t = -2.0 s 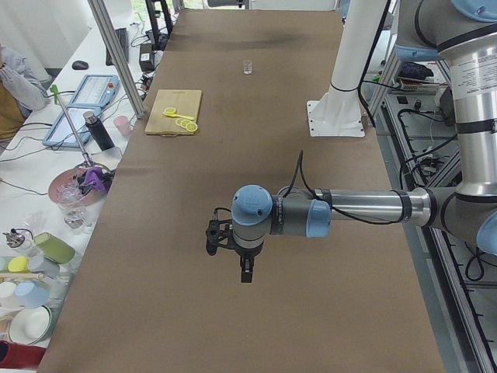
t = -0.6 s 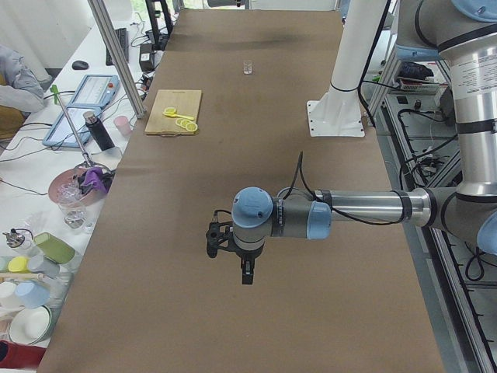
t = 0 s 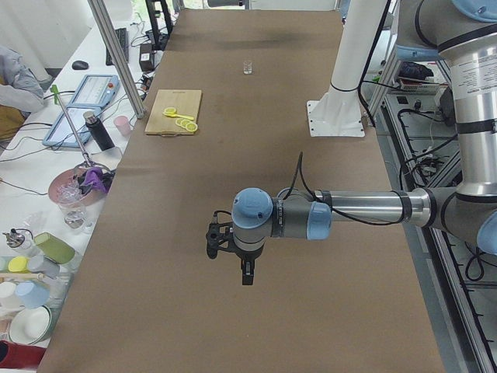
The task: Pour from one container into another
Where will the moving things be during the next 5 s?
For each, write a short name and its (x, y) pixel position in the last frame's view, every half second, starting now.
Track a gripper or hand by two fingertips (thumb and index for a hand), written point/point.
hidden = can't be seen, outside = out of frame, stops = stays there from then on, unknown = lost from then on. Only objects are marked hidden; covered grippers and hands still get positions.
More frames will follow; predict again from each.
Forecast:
robot's right gripper: (242, 8)/(241, 2) (243, 5)/outside (246, 4)/outside (246, 4)/outside (248, 5)/outside (246, 4)/outside (243, 3)/outside (241, 6)/outside (235, 7)/(232, 0) (233, 5)/(228, 0) (234, 5)/(227, 1)

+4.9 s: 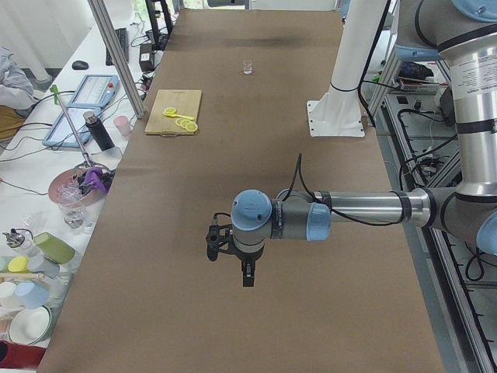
robot's right gripper: (233, 5)/(226, 1) (240, 9)/(230, 5) (244, 16)/(233, 13) (245, 27)/(233, 25) (248, 36)/(235, 35) (247, 41)/(233, 40) (246, 49)/(232, 48) (249, 55)/(235, 54) (252, 58)/(237, 57) (255, 62)/(240, 61) (255, 65)/(240, 65)

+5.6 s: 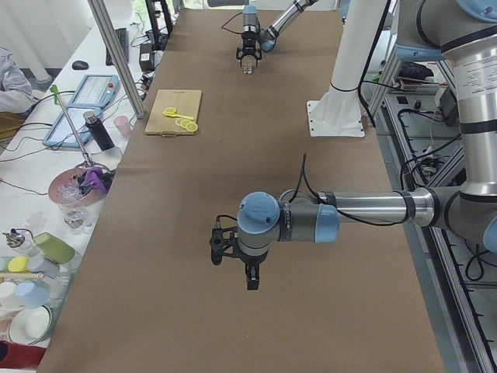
small clear glass cup: (248, 68) (248, 68) (249, 68) (245, 63) (240, 57) (235, 52) (232, 46) (231, 40) (230, 35) stops
robot's left gripper: (251, 283)/(250, 253) (246, 280)/(247, 250) (216, 265)/(226, 237) (202, 248)/(220, 227) (196, 224)/(218, 212) (221, 211)/(241, 203) (237, 204)/(253, 189) (244, 203)/(258, 188) (248, 198)/(261, 181) (262, 205)/(270, 187) (269, 202)/(277, 185)
robot's right gripper: (257, 69)/(243, 69) (257, 70)/(244, 70) (256, 71)/(245, 70) (253, 71)/(245, 70) (248, 66)/(241, 65) (240, 58)/(232, 56) (235, 50)/(227, 48) (235, 44)/(226, 43) stops

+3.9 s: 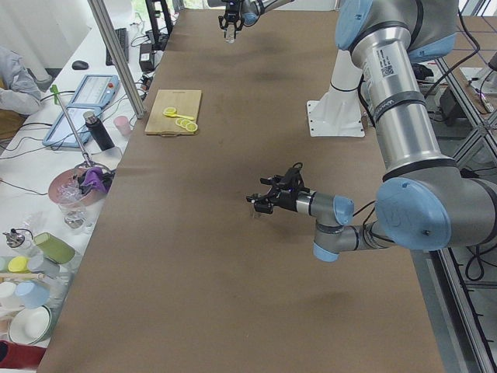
robot's left gripper: (247, 197)/(260, 181) (260, 204)/(269, 187) (268, 203)/(276, 186) (272, 201)/(279, 185) (275, 201)/(280, 185) (270, 207)/(275, 191) (263, 214)/(266, 197) (257, 213)/(258, 197) (252, 215)/(253, 201) (250, 210)/(250, 206) (250, 200)/(250, 196)

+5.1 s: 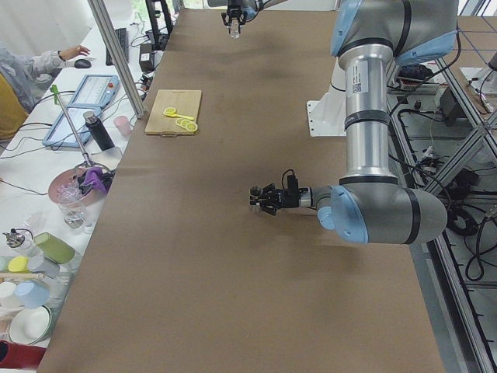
small clear glass cup: (235, 30) (233, 27) (232, 24) (231, 22) (226, 21) (222, 21) (220, 21) (220, 20) (220, 20) (216, 21) (211, 22)
metal jigger: (256, 198) (251, 165) (247, 132) (241, 103) (229, 94) (217, 84) (210, 79) (214, 79) (217, 79) (221, 77) (225, 73)
person's hand: (80, 49)/(90, 51) (58, 49)/(67, 50) (37, 50)/(44, 49) (19, 50)/(25, 49) outside outside outside outside outside outside outside
robot's left gripper: (250, 197)/(250, 194) (249, 166)/(250, 162) (245, 131)/(245, 129) (236, 106)/(237, 104) (218, 94)/(220, 92) (207, 88)/(208, 86) (206, 79)/(208, 78) (211, 79)/(213, 78) (215, 82)/(217, 81) (221, 78)/(223, 77) (221, 76)/(224, 74)
robot's right gripper: (240, 36)/(232, 36) (240, 38)/(231, 39) (239, 33)/(231, 33) (236, 26)/(227, 27) (227, 24)/(218, 24) (226, 26)/(217, 25) (225, 29)/(216, 29) (227, 29)/(217, 28) (224, 27)/(215, 26) (221, 25)/(212, 25) (217, 30)/(208, 29)

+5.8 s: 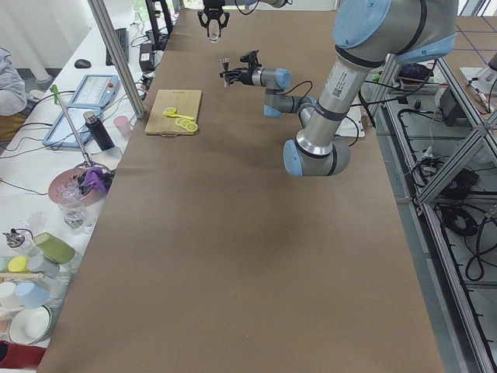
small clear glass cup: (214, 33) (216, 39) (218, 44) (221, 47) (222, 46) (222, 44) (222, 43) (220, 46) (219, 50) stops
robot's right gripper: (221, 39)/(211, 39) (223, 44)/(213, 44) (224, 49)/(214, 50) (227, 51)/(217, 52) (229, 51)/(219, 52) (229, 50)/(219, 51) (228, 46)/(218, 48) (226, 49)/(216, 50) (225, 51)/(215, 53) stops

